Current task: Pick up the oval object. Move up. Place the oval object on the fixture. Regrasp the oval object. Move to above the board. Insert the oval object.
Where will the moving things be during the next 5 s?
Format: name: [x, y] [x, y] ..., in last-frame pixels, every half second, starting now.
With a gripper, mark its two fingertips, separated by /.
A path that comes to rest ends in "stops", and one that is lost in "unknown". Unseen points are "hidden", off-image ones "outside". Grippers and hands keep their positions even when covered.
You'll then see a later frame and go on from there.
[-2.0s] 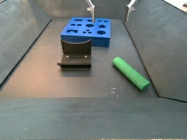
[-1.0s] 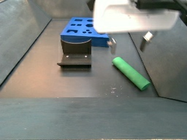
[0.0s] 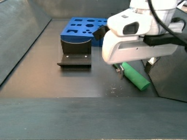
green oval peg: [131, 73] [128, 74] [126, 74] [124, 74] [123, 75] [127, 76] [129, 67] [131, 58] [133, 49] [137, 36] [124, 16]
gripper: [122, 77]/[145, 73] [116, 83]/[138, 78] [112, 87]/[134, 81] [119, 85]/[128, 82] [120, 85]/[129, 82] [124, 86]/[134, 83] [125, 77]/[136, 74] [126, 70]/[137, 67] [129, 60]/[141, 57] [134, 46]/[147, 44] [118, 27]/[132, 26]

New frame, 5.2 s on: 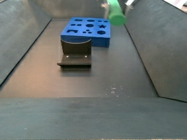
green oval peg: [114, 7] [102, 1] [92, 1] [84, 4] [78, 12] [75, 22] [76, 36] [76, 44] stops
gripper: [108, 18]/[121, 19] [96, 8]/[106, 9] [84, 6]/[94, 8] [77, 14]/[88, 14] [71, 18]/[83, 18] [70, 29]/[81, 29] [71, 45]/[81, 45] [70, 55]/[80, 55] [63, 52]/[85, 52] [60, 38]/[84, 38] [67, 33]/[91, 33]

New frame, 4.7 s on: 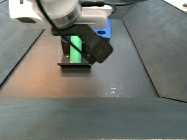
gripper: [60, 32]/[84, 32] [72, 33]/[96, 33] [85, 33]/[109, 34] [94, 32]/[115, 36] [97, 30]/[114, 34] [98, 31]/[111, 34] [99, 33]/[108, 33] [102, 35]/[106, 28] [105, 36]/[105, 28] [105, 36]/[106, 28] [100, 36]/[101, 27]

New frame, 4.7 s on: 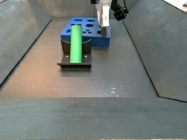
green oval peg: [76, 44] [76, 44] [76, 44] [76, 44] [75, 43] [70, 32] [66, 14] [66, 3] [81, 1] [101, 0] hidden
gripper: [104, 36]/[106, 28] [96, 36]/[97, 27] [88, 36]/[88, 27] [83, 36]/[81, 27] [78, 35]/[76, 29] [74, 22]/[71, 16] [71, 5]/outside outside outside outside outside

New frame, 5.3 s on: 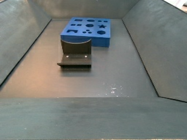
green oval peg: hidden hidden hidden [96, 0] [94, 0] [93, 1] [94, 1] [93, 2] [93, 3] [89, 5] [88, 6]

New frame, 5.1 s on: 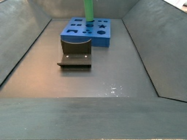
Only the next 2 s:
green oval peg: [89, 6] [92, 7] [91, 7] [93, 10] [95, 13]
gripper: outside outside outside outside/[94, 1] [96, 5]/[96, 8]

